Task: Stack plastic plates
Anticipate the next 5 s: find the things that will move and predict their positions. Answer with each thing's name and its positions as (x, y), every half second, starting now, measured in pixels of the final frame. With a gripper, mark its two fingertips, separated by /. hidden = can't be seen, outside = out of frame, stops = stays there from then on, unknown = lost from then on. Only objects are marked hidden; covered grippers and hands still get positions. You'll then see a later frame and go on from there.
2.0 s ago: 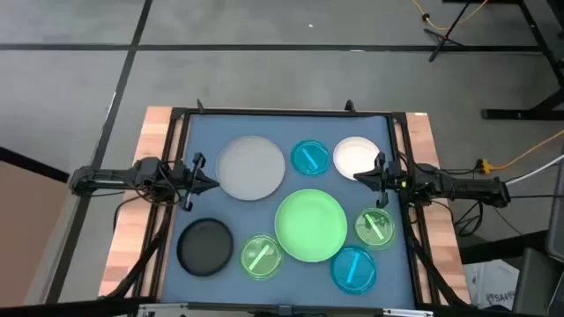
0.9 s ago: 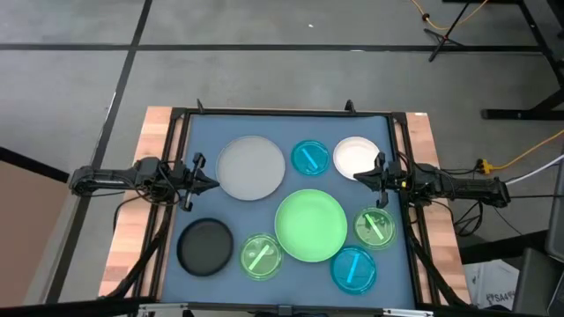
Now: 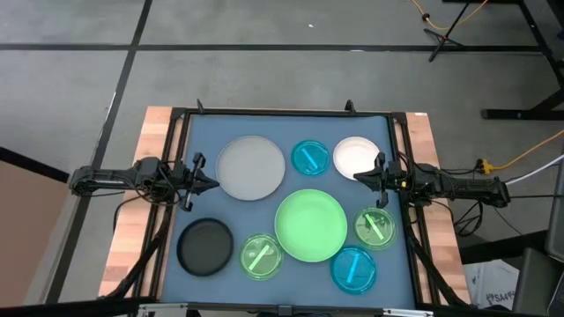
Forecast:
robot's left gripper: (219, 185)/(219, 185) (221, 175)/(221, 175) (221, 166)/(221, 171) (221, 159)/(221, 166) (235, 160)/(236, 168) (258, 159)/(260, 167) (287, 160)/(290, 170) (298, 174)/(302, 184) (297, 181)/(300, 190) (293, 188)/(297, 197) (292, 193)/(295, 199)

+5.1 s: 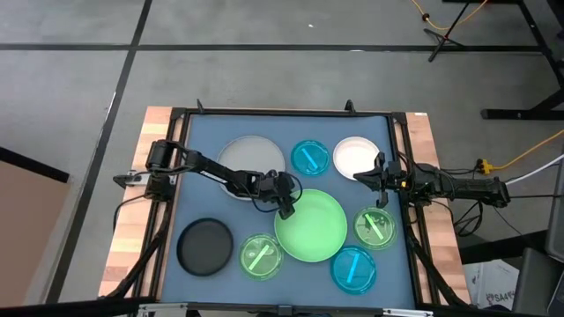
large green plate: (311, 225) (309, 224) (306, 226) (305, 214) (287, 190) (263, 163) (248, 159) (248, 161) (248, 163) stops
robot's left gripper: (292, 193)/(295, 199) (293, 195)/(294, 197) (295, 195)/(295, 195) (295, 179)/(295, 179) (275, 155)/(275, 155) (245, 133)/(245, 133) (231, 134)/(231, 134) (232, 141)/(232, 141) (229, 145)/(229, 146) stops

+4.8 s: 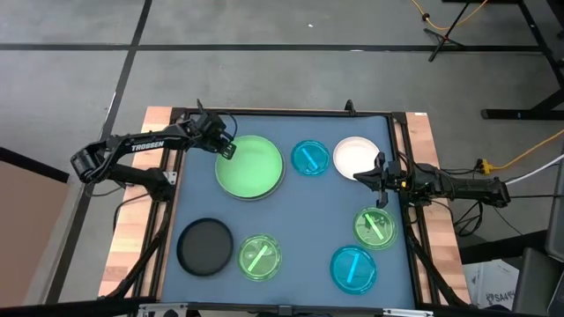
robot's left gripper: (227, 144)/(229, 145) (229, 139)/(232, 140) (247, 137)/(249, 139) (251, 180)/(252, 184) (216, 210)/(216, 214) (205, 214)/(206, 217) (207, 216)/(207, 220) (208, 217)/(208, 221) (209, 219)/(210, 223) (209, 221)/(209, 221) (211, 223)/(211, 224)

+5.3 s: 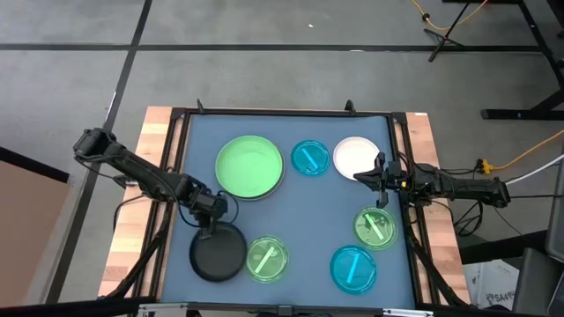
black plate: (218, 252) (236, 231) (255, 210) (256, 164) (254, 163) (253, 165) stops
robot's left gripper: (215, 225)/(215, 225) (227, 221)/(227, 222) (243, 185)/(243, 185) (236, 149)/(237, 149) (234, 152)/(234, 152) (233, 154)/(233, 155) (230, 153)/(231, 154) (229, 153)/(232, 154) (232, 151)/(234, 153) (253, 153)/(255, 155) (267, 157)/(269, 159)
robot's right gripper: (354, 176)/(354, 176) (354, 176)/(354, 176) (354, 176)/(354, 176) (354, 176)/(354, 176) (354, 176)/(354, 176) (354, 176)/(354, 176) (354, 176)/(354, 176) (354, 176)/(354, 176) (356, 169)/(357, 165) (359, 164)/(362, 157) (351, 165)/(355, 158)

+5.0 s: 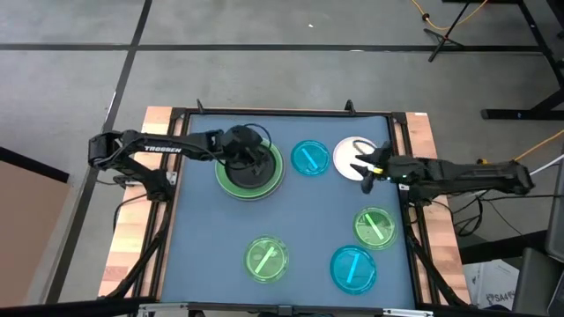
small white plate: (357, 158) (357, 158) (357, 158) (357, 158) (358, 156) (364, 157) (364, 158) (361, 157) (347, 146) (335, 144) (325, 150)
robot's right gripper: (351, 165)/(355, 158) (346, 175)/(351, 168) (347, 180)/(352, 173) (349, 179)/(354, 172) (350, 178)/(353, 174) (352, 176)/(352, 176) (352, 176)/(352, 176) (349, 173)/(349, 173) (338, 161)/(338, 161) (333, 165)/(333, 165) (332, 173)/(332, 173)

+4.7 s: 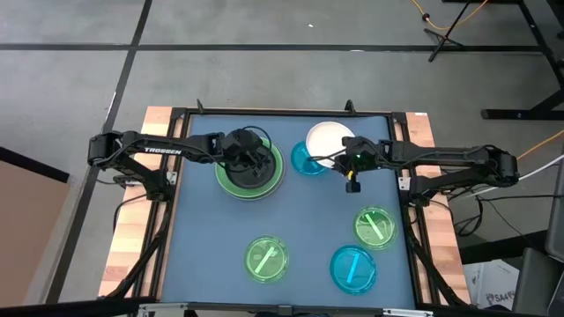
small white plate: (330, 145) (322, 153) (316, 165) (311, 179) (307, 188) (306, 186) (305, 183) (304, 179) (296, 172) (275, 163) (255, 161)
robot's left gripper: (267, 158)/(270, 161) (273, 151)/(277, 153) (278, 149)/(282, 150) (285, 169)/(289, 169) (285, 182)/(289, 183) (286, 183)/(289, 183) (287, 183)/(287, 183) (286, 176)/(287, 177) (281, 166)/(282, 167) (253, 151)/(253, 151) (236, 152)/(237, 152)
robot's right gripper: (333, 168)/(333, 168) (331, 177)/(331, 177) (331, 188)/(331, 188) (331, 206)/(331, 206) (325, 207)/(325, 207) (325, 207)/(325, 207) (326, 209)/(323, 206) (327, 211)/(323, 207) (326, 202)/(323, 198) (326, 197)/(323, 192) (326, 196)/(323, 192)

